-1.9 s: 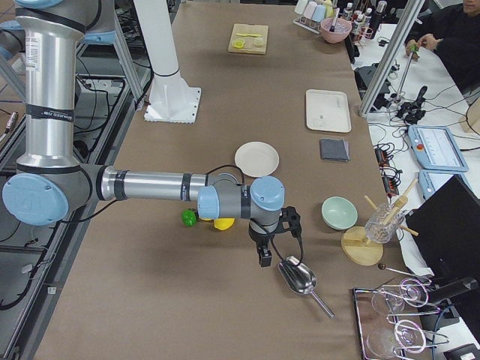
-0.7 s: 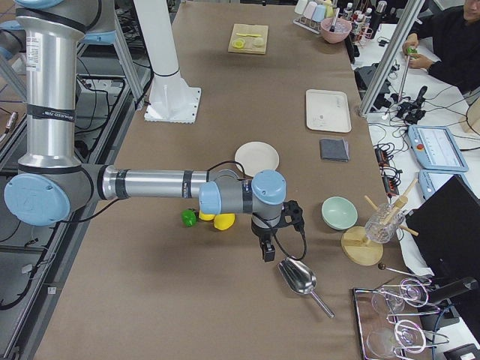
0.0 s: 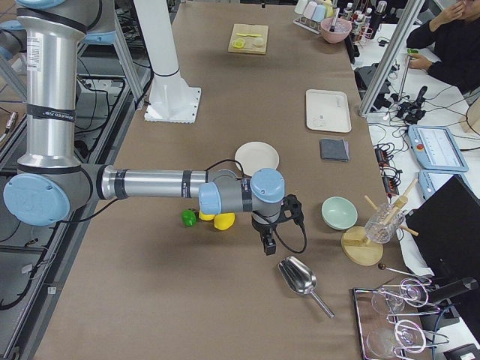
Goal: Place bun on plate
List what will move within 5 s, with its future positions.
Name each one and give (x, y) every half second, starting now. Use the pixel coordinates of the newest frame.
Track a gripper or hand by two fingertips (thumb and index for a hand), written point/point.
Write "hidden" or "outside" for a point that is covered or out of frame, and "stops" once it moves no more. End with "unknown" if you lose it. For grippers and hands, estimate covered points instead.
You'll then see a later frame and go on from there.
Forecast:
round cream plate: (257, 159) (257, 159) (257, 159) (257, 159) (257, 159) (257, 158) (263, 142) (261, 124) (254, 106) stops
right gripper: (271, 254)/(269, 249) (265, 233)/(264, 229) (260, 213)/(260, 208) (260, 202)/(260, 197) (260, 191)/(260, 187) (260, 180)/(260, 175) (263, 162)/(263, 158) (259, 142)/(259, 138) (252, 121)/(252, 118) stops
left gripper: (263, 8)/(263, 6) (264, 9)/(264, 7) (265, 10)/(265, 8) (265, 11)/(265, 9) (265, 12)/(265, 10) (265, 13)/(265, 11) (267, 13)/(267, 11) (269, 19)/(269, 16) (271, 28)/(271, 25) (266, 34)/(266, 30) (260, 39)/(260, 35)
hand on the left: (462, 12)/(463, 4) (462, 12)/(463, 4) (462, 13)/(462, 5) (460, 13)/(461, 6) (459, 14)/(459, 7) (455, 16)/(455, 10) (423, 40)/(420, 42) (413, 49)/(408, 53) stops

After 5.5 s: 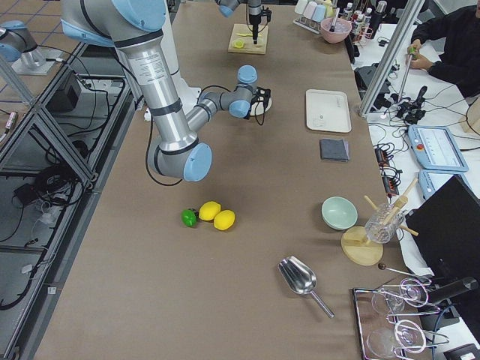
small pale bun: (259, 42) (259, 42) (260, 43) (264, 48) (265, 59) (253, 89) (253, 97) (253, 102) stops
right gripper: (250, 118)/(250, 115) (250, 117)/(250, 113) (254, 122)/(254, 118) (266, 144)/(266, 139) (277, 169)/(277, 164) (285, 202)/(284, 198) (282, 214)/(280, 210) (280, 223)/(278, 218) (282, 228)/(280, 223) (287, 246)/(285, 240) (288, 253)/(286, 248)
left gripper: (255, 44)/(255, 40) (256, 44)/(256, 41) (258, 46)/(258, 43) (261, 51)/(261, 47) (261, 62)/(261, 59) (250, 92)/(250, 88) (250, 101)/(250, 96) (251, 100)/(251, 95) (255, 77)/(255, 73) (266, 44)/(266, 40) (269, 18)/(269, 16)

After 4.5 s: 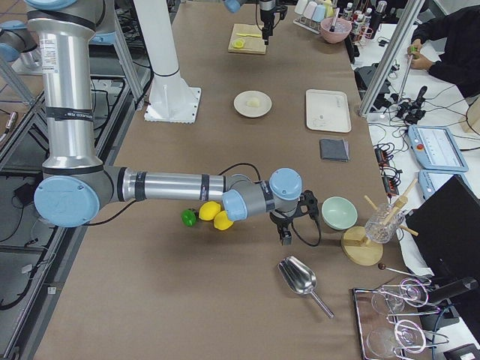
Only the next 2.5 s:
right gripper: (287, 245)/(285, 240) (288, 253)/(286, 248) (286, 255)/(285, 250) (284, 255)/(283, 250) (282, 253)/(281, 248) (281, 252)/(280, 247)
left gripper: (266, 45)/(266, 41) (269, 20)/(269, 17) (269, 14)/(269, 11) (269, 11)/(269, 9) (269, 8)/(269, 7) (269, 7)/(269, 5)

